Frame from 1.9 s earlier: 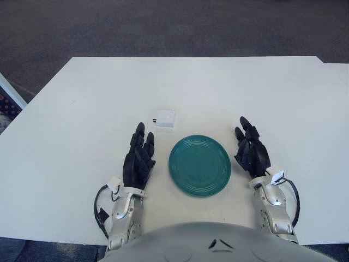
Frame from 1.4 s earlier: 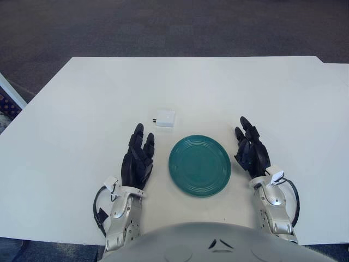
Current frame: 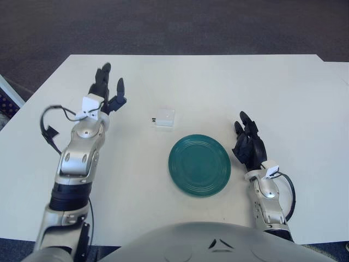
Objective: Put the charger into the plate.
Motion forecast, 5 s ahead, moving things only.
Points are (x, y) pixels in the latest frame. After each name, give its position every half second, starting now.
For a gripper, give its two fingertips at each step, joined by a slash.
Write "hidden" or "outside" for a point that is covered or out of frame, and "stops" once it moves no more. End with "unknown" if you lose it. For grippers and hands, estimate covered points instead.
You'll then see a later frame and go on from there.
left gripper: (121, 79)/(108, 64) (153, 98)/(146, 61) (158, 127)/(168, 95) (156, 134)/(168, 103) (158, 134)/(170, 104) (158, 130)/(168, 101) (159, 123)/(165, 94) (164, 122)/(167, 98) (168, 122)/(169, 102) stops

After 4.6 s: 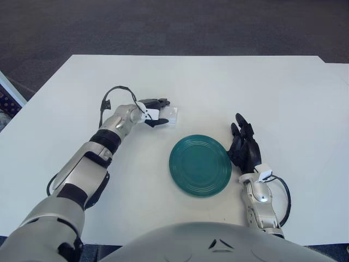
white charger: (168, 115) (168, 115) (168, 115) (167, 114) (167, 113) (168, 112) (169, 112) (170, 111) (178, 96) (187, 97) (193, 114)
left gripper: (168, 121)/(169, 103) (165, 123)/(169, 104) (163, 124)/(169, 104) (162, 124)/(168, 103) (163, 123)/(168, 102) (166, 122)/(168, 102) (168, 120)/(168, 102) (170, 120)/(169, 101) (178, 106)/(178, 86) (185, 108)/(188, 85) (189, 126)/(196, 101)
right gripper: (237, 138)/(237, 114) (237, 138)/(237, 114) (238, 139)/(237, 114) (239, 139)/(237, 114) (239, 140)/(236, 115) (239, 140)/(236, 114) (238, 141)/(236, 114) (238, 141)/(236, 114) (239, 140)/(236, 113) (241, 138)/(238, 113) (244, 137)/(242, 112)

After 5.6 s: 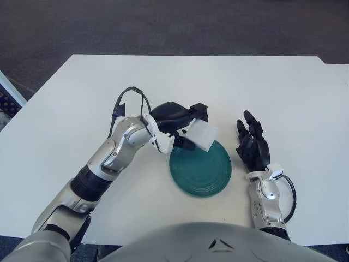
white charger: (201, 135) (200, 153) (196, 167) (194, 165) (194, 164) (194, 163) (193, 167) (192, 170) stops
green plate: (200, 166) (200, 166) (200, 166) (200, 166) (198, 167) (197, 166) (201, 177) stops
left gripper: (194, 147)/(206, 121) (190, 164)/(205, 139) (185, 177)/(203, 152) (183, 176)/(201, 151) (184, 174)/(201, 150) (184, 173)/(201, 149) (181, 174)/(202, 149) (174, 181)/(202, 152) (177, 179)/(205, 149) (180, 177)/(208, 145) (184, 145)/(202, 108)
right gripper: (248, 136)/(246, 111) (252, 135)/(251, 111) stops

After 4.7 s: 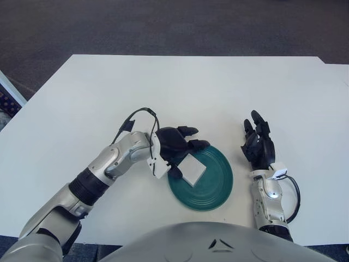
left gripper: (181, 176)/(209, 144) (181, 126)/(195, 91) (159, 95)/(169, 73) (140, 113)/(144, 93) (153, 129)/(148, 108) (155, 132)/(150, 111) (153, 135)/(149, 111) (149, 136)/(144, 110) (145, 136)/(140, 108) (138, 135)/(132, 106) (135, 131)/(131, 104)
right gripper: (254, 135)/(253, 111) (253, 134)/(252, 110) (252, 134)/(250, 110) (251, 134)/(249, 110) (250, 133)/(248, 110) (251, 134)/(247, 110) (252, 136)/(246, 111) (251, 139)/(245, 113) (251, 142)/(244, 115) (249, 144)/(244, 116) (242, 142)/(240, 116)

